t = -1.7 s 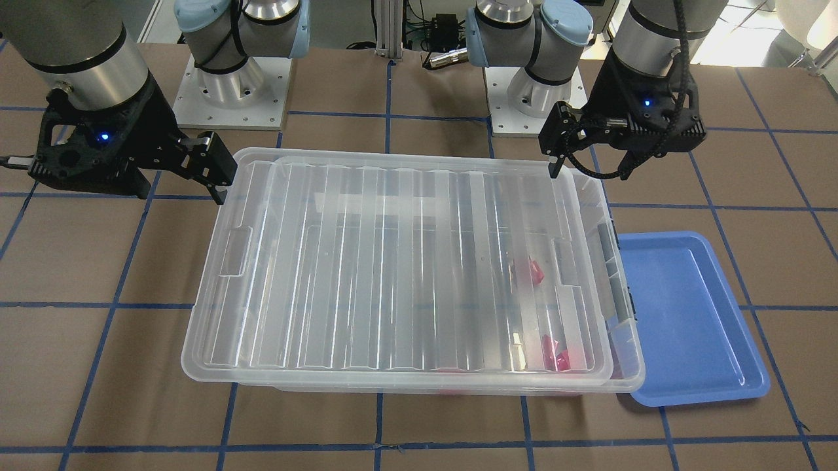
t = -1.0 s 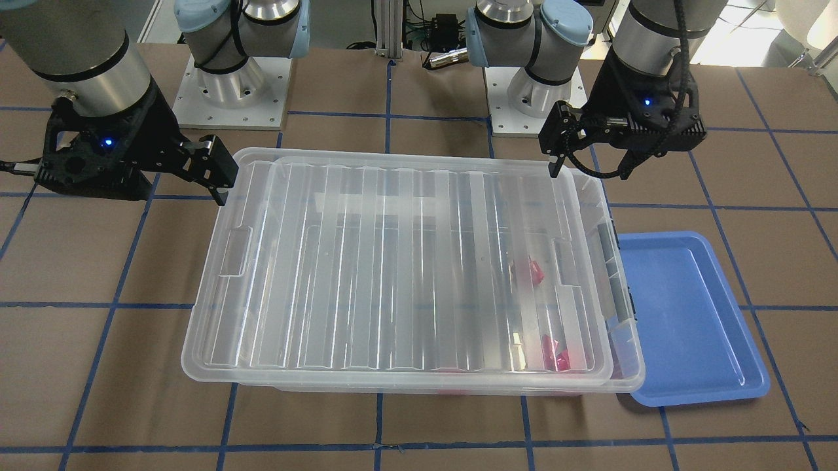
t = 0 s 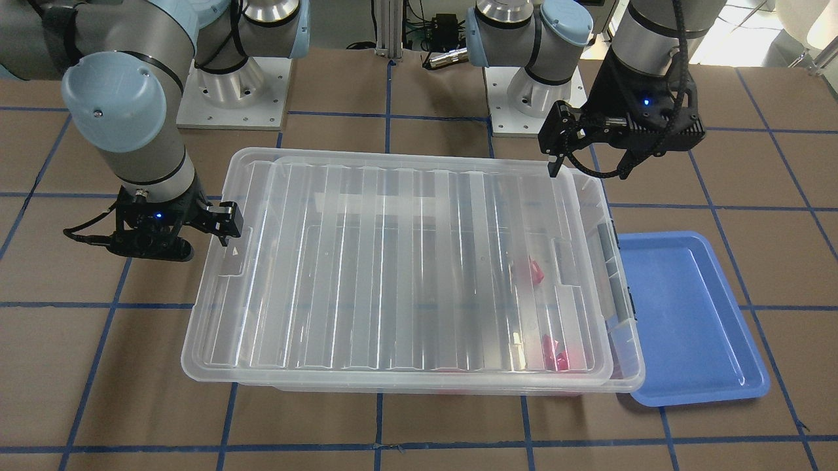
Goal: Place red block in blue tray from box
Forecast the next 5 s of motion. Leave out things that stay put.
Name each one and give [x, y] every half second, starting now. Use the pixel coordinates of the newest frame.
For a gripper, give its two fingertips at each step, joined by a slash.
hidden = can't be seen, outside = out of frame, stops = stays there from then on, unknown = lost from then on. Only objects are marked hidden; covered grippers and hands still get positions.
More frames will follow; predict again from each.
clear plastic box lid: [402, 266] [371, 265] [340, 265] [311, 264] [289, 263] stops
robot's left gripper: [617, 176]/[553, 174] [617, 175]/[554, 173] [617, 175]/[554, 173] [617, 175]/[554, 173] [618, 174]/[554, 172] [612, 191]/[550, 191] [587, 224]/[533, 230] [564, 243]/[518, 257] [549, 247]/[508, 263] [543, 256]/[503, 272] [544, 265]/[504, 279]
robot's right gripper: [226, 239]/[169, 233] [215, 242]/[159, 236] [179, 244]/[120, 235] [129, 240]/[70, 229] [107, 236]/[46, 224] [109, 230]/[41, 219] [164, 198]/[88, 194] [204, 171]/[131, 170] [208, 168]/[137, 168] stops

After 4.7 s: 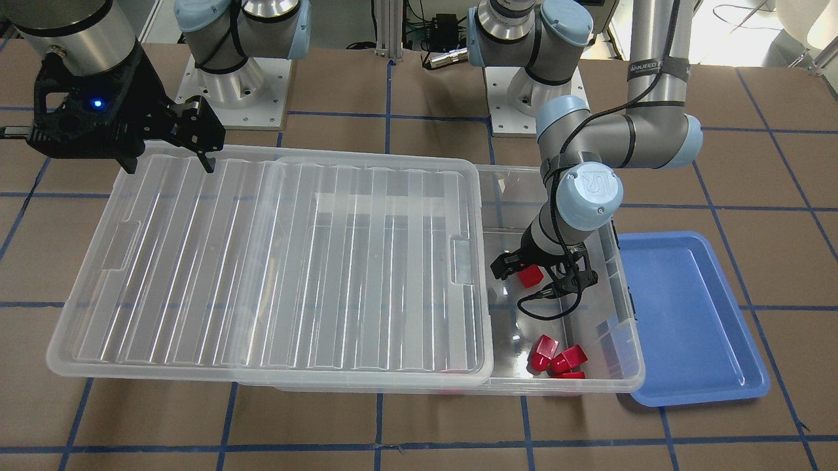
red block: [529, 275] [528, 276] [527, 277] [532, 277] [557, 276] [582, 275] [607, 277] [635, 287] [663, 297] [684, 305] [674, 307]
robot's left gripper: [543, 260]/[503, 275] [544, 266]/[504, 280] [541, 265]/[504, 278] [532, 274]/[517, 278] [543, 283]/[526, 286] [563, 273]/[544, 276] [618, 271]/[598, 272] [686, 285]/[669, 284] [686, 304]/[672, 303] [689, 303]/[673, 302] [702, 295]/[657, 293]
robot's right gripper: [209, 167]/[138, 167] [210, 167]/[138, 168] [209, 168]/[137, 168] [206, 171]/[134, 170] [203, 173]/[130, 172] [201, 173]/[128, 172] [202, 173]/[130, 172] [204, 173]/[131, 173] [202, 174]/[130, 173] [162, 181]/[89, 181] [75, 196]/[4, 201]

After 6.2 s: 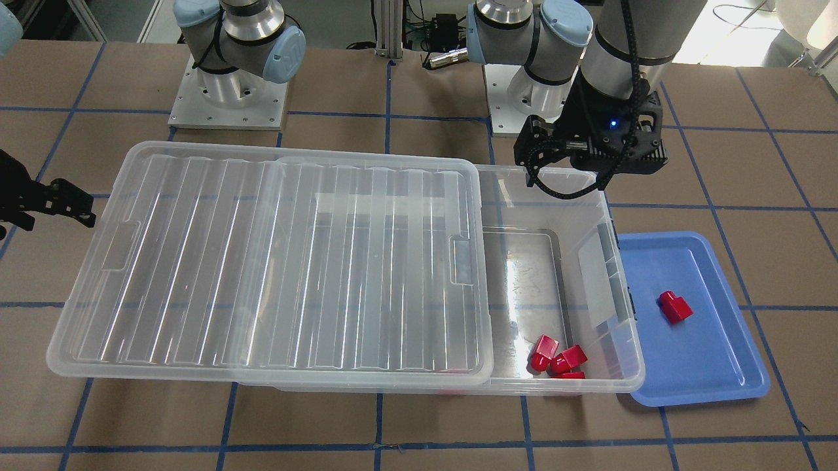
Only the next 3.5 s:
clear plastic box lid: [287, 263] [325, 265] [364, 266] [387, 267] [398, 267] [407, 267] stops
robot's left gripper: [596, 187]/[532, 184] [603, 181]/[540, 178] [604, 179]/[540, 177] [604, 179]/[541, 177] [605, 178]/[541, 176] [612, 178]/[547, 175] stops
robot's right gripper: [89, 220]/[32, 223] [118, 238]/[60, 240] [169, 243]/[112, 243] [209, 247]/[152, 245] [193, 237]/[132, 234] [218, 195]/[151, 190] [231, 185]/[164, 180] [232, 184]/[166, 179]

